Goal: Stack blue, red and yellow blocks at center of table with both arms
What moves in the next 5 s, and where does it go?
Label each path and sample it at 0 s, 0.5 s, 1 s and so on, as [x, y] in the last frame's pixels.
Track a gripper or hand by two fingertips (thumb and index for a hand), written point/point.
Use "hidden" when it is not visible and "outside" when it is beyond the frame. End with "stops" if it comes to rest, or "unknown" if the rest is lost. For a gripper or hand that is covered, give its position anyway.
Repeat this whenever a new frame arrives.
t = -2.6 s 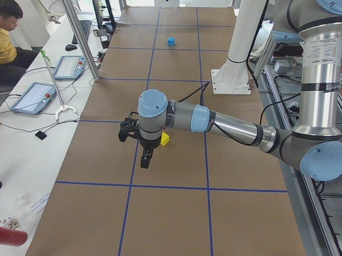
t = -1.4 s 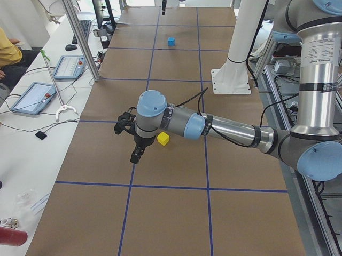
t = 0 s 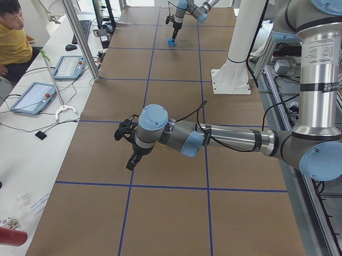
blue block: [171, 42] [170, 42] [168, 43] [163, 50] [158, 57] [161, 66] [165, 75] [166, 78] stops
hand on the left: [7, 69]/[7, 74] outside outside outside [18, 57]/[21, 61] [18, 59]/[22, 63] [19, 61]/[23, 65] [18, 59]/[22, 64] [18, 59]/[23, 63] [19, 63]/[25, 68] outside
hand on the right: [33, 39]/[35, 42] [33, 38]/[36, 42] [33, 38]/[35, 42] [27, 46]/[27, 50] [22, 53]/[20, 57] [22, 54]/[20, 59] [21, 56]/[19, 61] [21, 55]/[19, 60] [22, 55]/[19, 60] [22, 59]/[19, 63] [23, 54]/[20, 59]
robot's left gripper: [132, 167]/[143, 151] [132, 167]/[143, 151] [132, 167]/[143, 151] [132, 167]/[143, 151] [132, 167]/[143, 151] [132, 167]/[143, 151] [132, 167]/[143, 151] [133, 167]/[143, 151] [132, 149]/[141, 134] [141, 131]/[146, 118] [147, 135]/[150, 123]
robot's right gripper: [173, 43]/[175, 37] [172, 46]/[173, 42] [169, 44]/[171, 41] [161, 47]/[162, 43] [159, 61]/[160, 57] [164, 74]/[164, 70] [165, 78]/[166, 74] [162, 77]/[163, 70] [146, 51]/[148, 45] [143, 24]/[142, 19] [149, 16]/[147, 11]

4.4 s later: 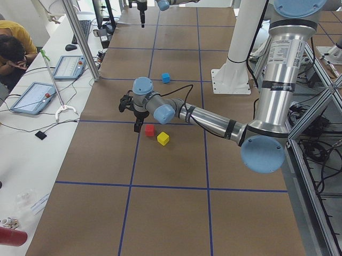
red block: [150, 130] [150, 130] [150, 130] [151, 114] [152, 95] [156, 78] [161, 71] [164, 71] stops
hand on the left: [19, 63]/[25, 68] outside outside outside outside [7, 57]/[14, 57] [7, 56]/[14, 55] [7, 57]/[14, 55] outside outside outside
hand on the right: [22, 60]/[18, 65] [23, 55]/[20, 60] [23, 50]/[22, 55] [22, 50]/[20, 54] [21, 51]/[18, 54] [21, 52]/[16, 54] [21, 52]/[16, 54] [23, 49]/[16, 52] [22, 46]/[19, 50] [22, 43]/[21, 48] [21, 41]/[21, 46]
robot's left gripper: [138, 132]/[143, 118] [147, 134]/[150, 122] [148, 136]/[152, 125] [151, 129]/[153, 122] [150, 102]/[151, 96] [158, 80]/[157, 75] [164, 75]/[162, 71] [166, 74]/[164, 70] stops
robot's right gripper: [143, 29]/[142, 24] [149, 16]/[146, 12] [150, 15]/[148, 11] [151, 16]/[148, 11] [156, 14]/[154, 10] [159, 10]/[157, 6] stops

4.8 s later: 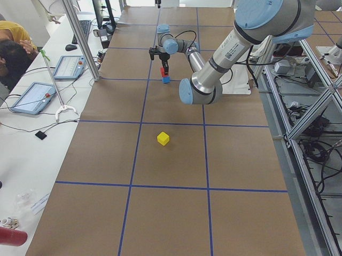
yellow block: [163, 139] [163, 139] [163, 139] [163, 139] [163, 139] [163, 139] [163, 139] [163, 139] [163, 139] [163, 139] [161, 131]
hand on the left: outside outside [2, 52]/[7, 55] outside outside outside [25, 69]/[27, 72] stops
hand on the right: [21, 42]/[23, 47] [21, 41]/[18, 45] [20, 41]/[14, 44] [21, 42]/[19, 47] [22, 43]/[23, 49] [22, 46]/[24, 52] [21, 50]/[22, 55] [21, 50]/[21, 55] [21, 48]/[22, 54] stops
robot's left gripper: [166, 76]/[165, 71] [167, 76]/[165, 71] [167, 75]/[166, 69] [163, 78]/[163, 69] [154, 104]/[160, 95] [155, 127]/[165, 117] [153, 141]/[164, 132] [154, 142]/[164, 133] [155, 143]/[164, 134] [157, 142]/[166, 132] [158, 144]/[167, 135]

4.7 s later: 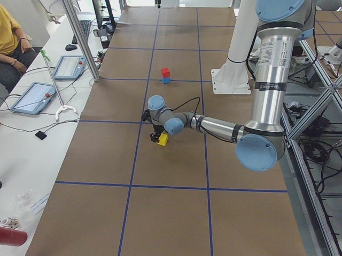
yellow block: [162, 139] [160, 127] [158, 115] [158, 99] [162, 81] [165, 63] [165, 64] stops
hand on the right: [22, 46]/[23, 52] [23, 48]/[24, 54] [24, 50]/[25, 55] [27, 50]/[29, 55] [32, 49]/[34, 53] [37, 48]/[39, 52] [37, 49]/[39, 53] [37, 49]/[38, 54] [36, 50]/[37, 55] stops
robot's left gripper: [158, 142]/[167, 133] [159, 144]/[167, 135] [159, 127]/[162, 121] [155, 95]/[156, 88] [166, 70]/[164, 65] [166, 66]/[164, 62] [167, 68]/[164, 64] [167, 69]/[165, 64] [166, 70]/[164, 65] [166, 70]/[164, 65] [166, 70]/[164, 62]

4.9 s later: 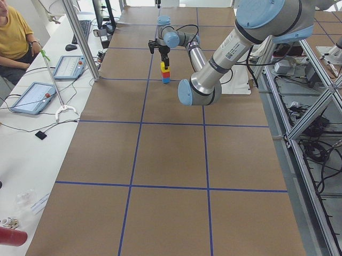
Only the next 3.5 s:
hand on the left: outside outside outside outside outside [30, 50]/[35, 53] [34, 51]/[39, 55] [38, 51]/[44, 57]
hand on the right: [33, 50]/[34, 55] [36, 48]/[37, 53] [39, 46]/[40, 51] [40, 45]/[42, 49] stops
robot's left gripper: [166, 70]/[163, 63] [165, 76]/[165, 67] [158, 101]/[163, 91] [151, 141]/[159, 128] [159, 179]/[164, 161] [165, 180]/[169, 161] stops
robot's right gripper: [159, 9]/[157, 5] [159, 9]/[157, 5] [161, 6]/[159, 2] [165, 2]/outside outside stops

